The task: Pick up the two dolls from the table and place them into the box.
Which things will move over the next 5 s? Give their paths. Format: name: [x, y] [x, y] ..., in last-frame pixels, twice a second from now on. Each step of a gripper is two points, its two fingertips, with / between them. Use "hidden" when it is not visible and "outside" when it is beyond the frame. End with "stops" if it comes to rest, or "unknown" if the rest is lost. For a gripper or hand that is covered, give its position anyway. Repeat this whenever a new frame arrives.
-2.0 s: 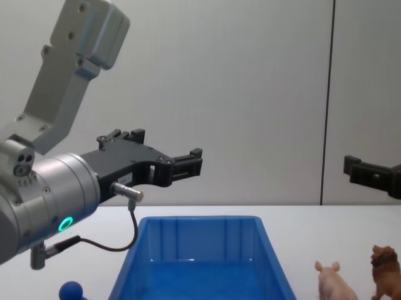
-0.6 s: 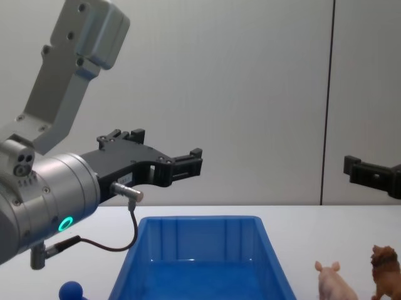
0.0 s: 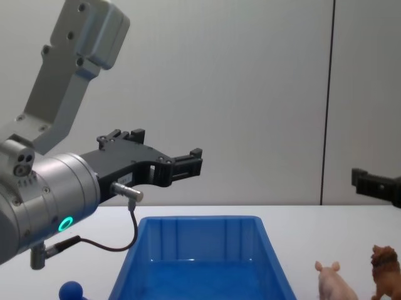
brown toy lion: [391, 279] [391, 279] [391, 279] [390, 278] [388, 277] [386, 275] [371, 241] [328, 204] [262, 195] [242, 252] [232, 295]
right gripper: [356, 176]/[400, 170] [362, 206]/[400, 199] [368, 234]/[400, 227] [373, 256]/[400, 249] [378, 272]/[400, 267] [382, 289]/[400, 285] [369, 258]/[395, 253] [325, 221]/[355, 215] [260, 212]/[290, 206] [223, 221]/[263, 210] [217, 225]/[268, 210]

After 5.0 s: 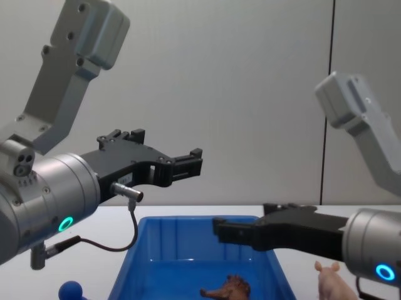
brown toy lion: [232, 295] [232, 295] [232, 295] [232, 295] [232, 295] [232, 295] [232, 295] [230, 295] [221, 296] [213, 297] [213, 297]
pink toy pig: [335, 287] [335, 287] [335, 287] [335, 287] [335, 287] [333, 276] [326, 230] [293, 209] [246, 262] [244, 280] [244, 280]
right gripper: [217, 225]/[268, 210] [265, 221]/[321, 207] [304, 241]/[365, 228] [318, 280]/[377, 269] [319, 298]/[364, 289] [326, 290]/[356, 283] [319, 243]/[349, 236] [286, 208]/[317, 202] [236, 210]/[273, 205] [235, 217]/[289, 209] [281, 209]/[340, 201]

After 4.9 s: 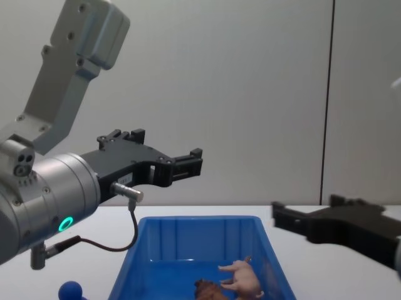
rounded blue toy: [72, 299] [72, 299] [72, 299] [72, 299] [72, 299] [72, 299] [72, 299] hidden [69, 299] [73, 282] [90, 228]
left gripper: [139, 134]/[197, 155] [138, 135]/[196, 156] [137, 136]/[195, 157] [113, 147]/[172, 167] [75, 173]/[135, 191] [48, 211]/[109, 227] [42, 246]/[101, 261] [46, 272]/[95, 284] [57, 283]/[84, 290] [65, 264]/[86, 268] [82, 210]/[103, 212]
right gripper: [276, 209]/[335, 201] [302, 206]/[362, 198] [328, 203]/[390, 194] [340, 201]/[400, 192] stops

